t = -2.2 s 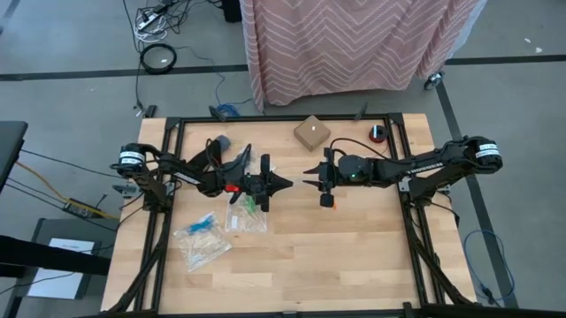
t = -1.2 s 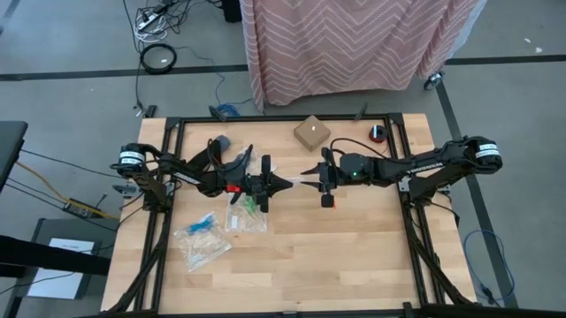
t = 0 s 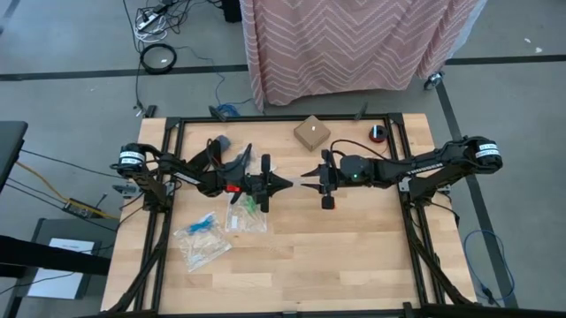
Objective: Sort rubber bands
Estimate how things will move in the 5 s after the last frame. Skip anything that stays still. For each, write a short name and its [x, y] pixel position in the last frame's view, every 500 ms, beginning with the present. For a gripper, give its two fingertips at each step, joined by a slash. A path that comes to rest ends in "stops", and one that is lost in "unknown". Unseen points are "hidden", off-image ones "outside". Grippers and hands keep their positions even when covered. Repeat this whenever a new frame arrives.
empty clear plastic zip bag: [302, 182] [300, 183] [302, 184] [303, 186] [305, 194] stops
robot's left gripper: [292, 184]/[292, 184] [292, 185]/[292, 186] [292, 190]/[292, 190] [290, 190]/[290, 190] [289, 191]/[289, 191] [294, 198]/[294, 198] stops
robot's right gripper: [301, 184]/[301, 177] [301, 182]/[302, 175] [303, 178]/[303, 172] [306, 174]/[306, 167] [310, 192]/[311, 184] [308, 191]/[308, 184] [304, 196]/[304, 189] stops

